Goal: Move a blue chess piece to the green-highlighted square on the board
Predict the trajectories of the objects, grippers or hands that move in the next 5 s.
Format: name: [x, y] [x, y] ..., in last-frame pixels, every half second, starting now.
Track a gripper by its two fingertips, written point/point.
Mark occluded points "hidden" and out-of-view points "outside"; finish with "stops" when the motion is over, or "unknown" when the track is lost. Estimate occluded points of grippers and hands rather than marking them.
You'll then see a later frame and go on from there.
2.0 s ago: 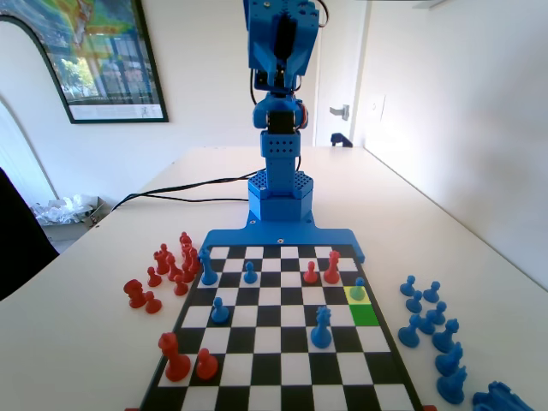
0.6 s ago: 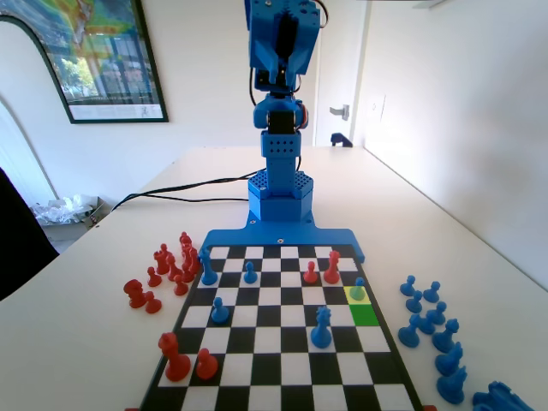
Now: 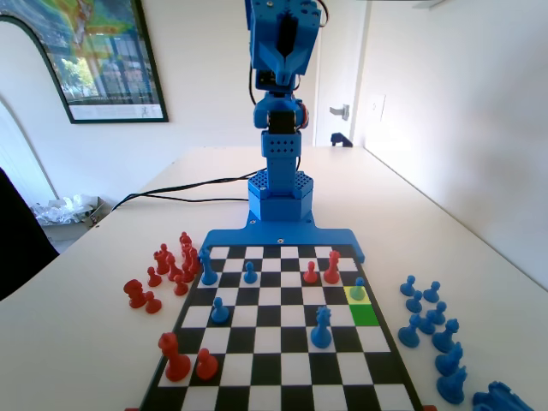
gripper: [278, 104]/[278, 104] [292, 84]/[292, 84] [315, 152]/[315, 152] [355, 218]/[355, 218] [356, 256]/[356, 256] [350, 272]/[355, 272] [351, 278]/[361, 277] [353, 285]/[363, 284] [352, 287]/[362, 286] [349, 291]/[358, 290] [352, 295]/[361, 294]

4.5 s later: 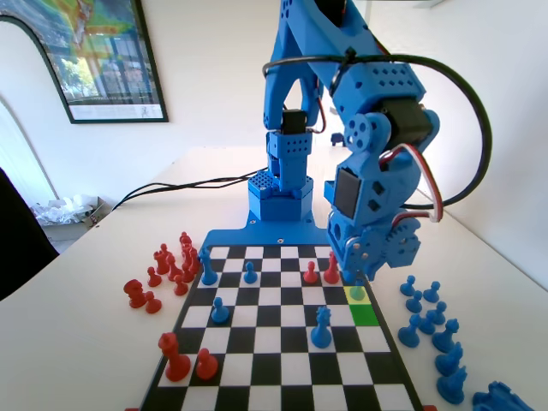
blue chess pawn: [358, 289] [358, 289] [358, 289] [359, 289] [359, 289] [366, 292] [368, 300] [365, 308] stops
gripper: [349, 291]/[358, 290] [352, 295]/[361, 294] [352, 298]/[361, 296] [356, 299]/[362, 298] [356, 299]/[358, 298] [361, 298]/[364, 297] [365, 312]/[367, 311] [359, 316]/[361, 316] [360, 316]/[368, 316] [372, 287]/[372, 287] [364, 189]/[364, 189]

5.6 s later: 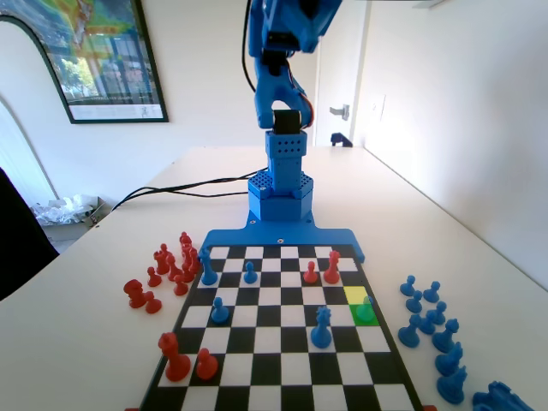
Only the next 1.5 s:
gripper: [303, 80]/[303, 80] [282, 112]/[282, 112] [275, 109]/[279, 109] [276, 109]/[281, 109]

